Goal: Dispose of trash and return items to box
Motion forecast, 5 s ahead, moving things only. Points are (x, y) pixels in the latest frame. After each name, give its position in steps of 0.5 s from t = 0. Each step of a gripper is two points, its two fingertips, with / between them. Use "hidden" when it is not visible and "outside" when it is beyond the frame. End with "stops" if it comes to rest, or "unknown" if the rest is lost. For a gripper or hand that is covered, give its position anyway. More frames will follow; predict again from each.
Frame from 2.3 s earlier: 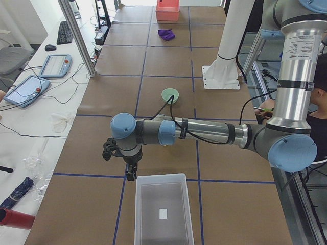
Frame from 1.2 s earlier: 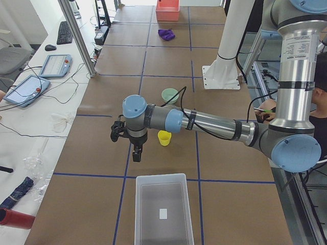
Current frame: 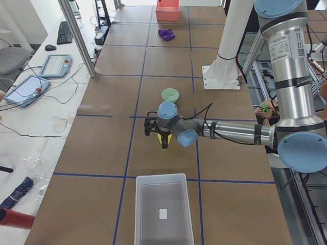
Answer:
yellow cup: (165, 138) (165, 138) (164, 136) (163, 133) (160, 131) (154, 129) (146, 133) (136, 142) (129, 158) (129, 174) (140, 181)
purple cloth: (166, 34) (166, 34) (166, 34) (166, 34) (166, 34) (166, 34) (166, 34) (166, 34) (166, 34) (166, 31) (164, 23)
robot's left gripper: (165, 147)/(164, 133) (166, 150)/(165, 137) (165, 147)/(165, 138) (164, 140)/(164, 139) (162, 133)/(162, 132) (154, 132)/(154, 132) (145, 136)/(146, 136) (132, 144)/(132, 144) (126, 162)/(126, 161) (122, 184)/(123, 183) (135, 201)/(135, 200)
robot's right gripper: (160, 3)/outside (160, 3)/(161, 0) (161, 3)/(161, 1) (161, 5)/(161, 2) (161, 12)/(162, 9) (164, 24)/(164, 20) (166, 33)/(167, 29) (166, 36)/(167, 32) (166, 36)/(167, 33) (166, 32)/(166, 32) (164, 22)/(164, 22)

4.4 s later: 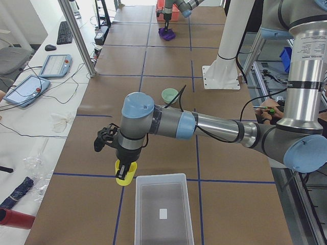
yellow cup: (126, 173) (137, 179) (149, 186) (158, 192) (162, 198) stops
purple cloth: (167, 34) (165, 26) (163, 18) (162, 10) (161, 4) (161, 2) (162, 1) (165, 1) (166, 3) (166, 6) (167, 8)
robot's left gripper: (122, 179)/(122, 178) (129, 197)/(129, 196) (149, 199)/(149, 199) (158, 198)/(158, 197) (161, 203)/(161, 203) (157, 205)/(160, 197) (140, 189)/(148, 172) (129, 158)/(136, 142) (140, 132)/(144, 118) (151, 121)/(153, 108) (161, 112)/(161, 100)
robot's right gripper: (166, 34)/(166, 34) (164, 25)/(164, 25) (163, 10)/(163, 10) outside outside outside outside outside outside outside outside

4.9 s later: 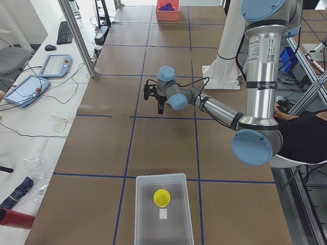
pale green bowl: hidden hidden (170, 95) (167, 93) (163, 90) (156, 92) (142, 104) (141, 134) (145, 171) (148, 208) (151, 225)
robot's left gripper: (159, 114)/(159, 102) (166, 107)/(165, 95) (168, 107)/(167, 98) (168, 104)/(168, 102) (168, 98)/(168, 97) (157, 97)/(157, 97) (143, 109)/(143, 109) (123, 136)/(123, 135) (114, 185)/(114, 184) (137, 224)/(137, 223) (148, 236)/(151, 231)
robot's right gripper: outside outside (167, 1)/outside (167, 1)/outside (166, 2)/outside (162, 5)/(161, 1) stops

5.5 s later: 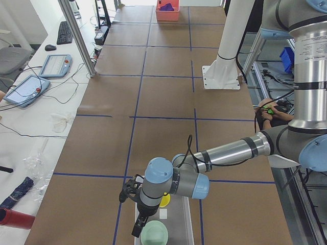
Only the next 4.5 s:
robot's left gripper: (137, 234)/(146, 215) (130, 195)/(136, 175) (136, 170)/(141, 152) (139, 170)/(143, 152) (138, 175)/(142, 157) stops

